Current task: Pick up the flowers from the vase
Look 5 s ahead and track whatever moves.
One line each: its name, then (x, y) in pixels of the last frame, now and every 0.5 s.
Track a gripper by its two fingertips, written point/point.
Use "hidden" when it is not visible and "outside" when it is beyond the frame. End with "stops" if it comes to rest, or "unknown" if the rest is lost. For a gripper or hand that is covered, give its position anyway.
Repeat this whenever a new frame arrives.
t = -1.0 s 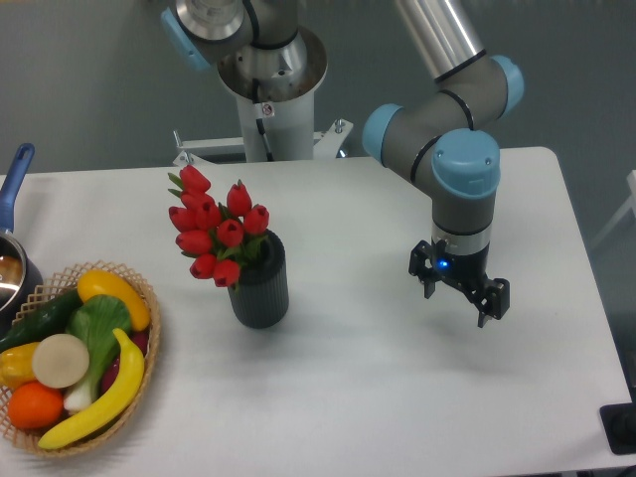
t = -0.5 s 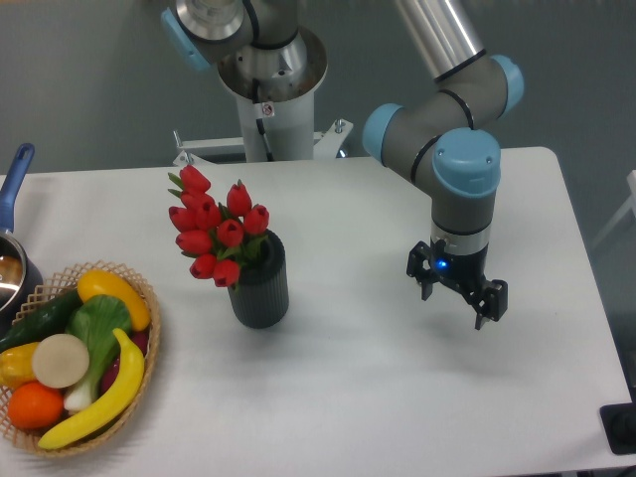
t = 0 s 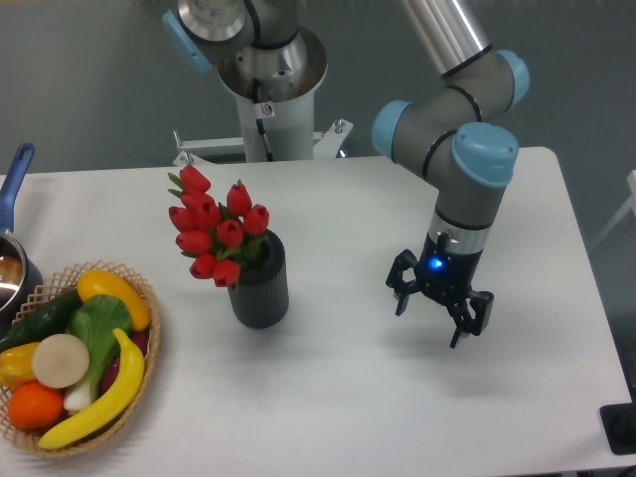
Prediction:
red tulip bouquet: (223, 233) (223, 233) (223, 233) (223, 233) (223, 233) (222, 233) (222, 236) (214, 240) (210, 228) (209, 210) (217, 195)
gripper: (453, 339)/(404, 311) (405, 354)/(353, 319) (371, 334)/(321, 296) (346, 292)/(296, 254) (307, 260)/(261, 224) (278, 258)/(235, 220) (265, 262)/(225, 223) (232, 252)/(229, 250) (225, 242)/(224, 240) (221, 225)/(219, 223) (228, 213)/(226, 211)

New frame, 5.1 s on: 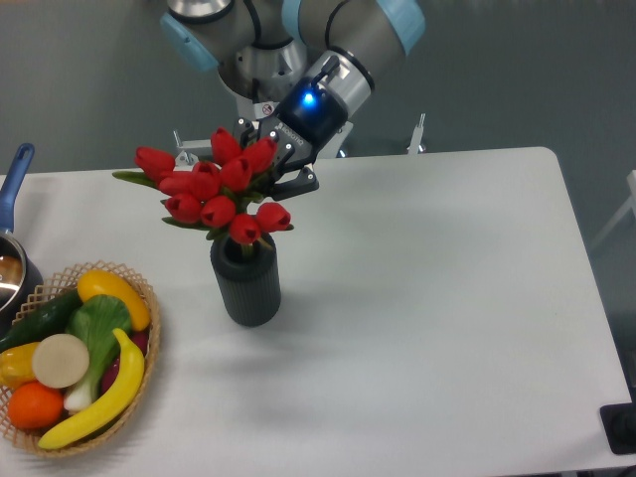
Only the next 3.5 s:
red tulip bouquet: (219, 192) (228, 184) (237, 176) (281, 154) (355, 185) (422, 251) (447, 323) (449, 363)
gripper: (230, 210)/(228, 208) (235, 198)/(232, 196) (241, 192)/(238, 190) (282, 177)/(277, 174) (346, 205)/(340, 202) (421, 253)/(415, 251) (454, 309)/(447, 306) (460, 342)/(449, 337)

